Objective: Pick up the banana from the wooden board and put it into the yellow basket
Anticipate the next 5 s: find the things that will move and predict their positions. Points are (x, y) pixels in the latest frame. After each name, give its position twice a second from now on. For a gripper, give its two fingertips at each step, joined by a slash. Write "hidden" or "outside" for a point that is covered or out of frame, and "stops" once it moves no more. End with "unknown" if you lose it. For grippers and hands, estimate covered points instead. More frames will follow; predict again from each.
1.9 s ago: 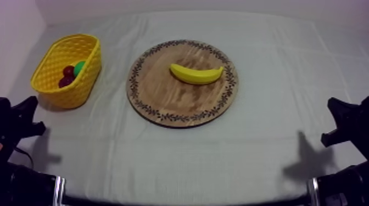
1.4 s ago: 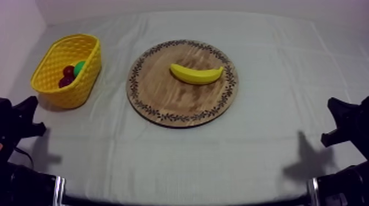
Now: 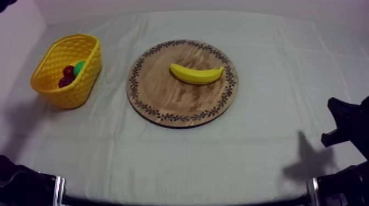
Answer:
robot's left gripper: outside outside outside outside (166, 32)/(166, 32) (172, 34)/(173, 40) (159, 26)/(167, 61) (165, 38)/(171, 72) (180, 49)/(186, 78) (186, 52)/(192, 76) (187, 58)/(192, 79)

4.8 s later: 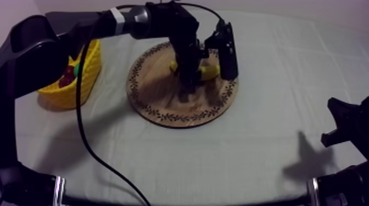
yellow banana: (196, 72) (195, 71) (178, 64) (142, 52) (105, 40) (75, 25) (62, 33) (59, 55) (63, 68) (70, 66) (72, 65)
robot's left gripper: (187, 56)/(192, 78) (188, 63)/(190, 77) (185, 58)/(188, 69) (160, 31)/(165, 42) (102, 34)/(109, 46) (66, 22)/(76, 29) (56, 25)/(67, 27) (56, 60)/(67, 61) (48, 60)/(70, 62) (44, 54)/(70, 56) (44, 33)/(47, 33)

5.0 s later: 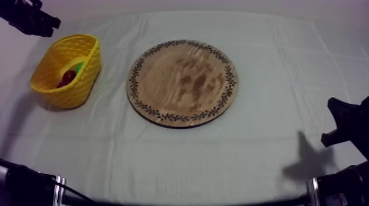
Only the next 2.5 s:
robot's left gripper: (44, 33)/(47, 33) (24, 19)/(24, 19) (3, 35)/(3, 34) (16, 78)/(16, 78) (31, 98)/(31, 98) (33, 100)/(33, 100)

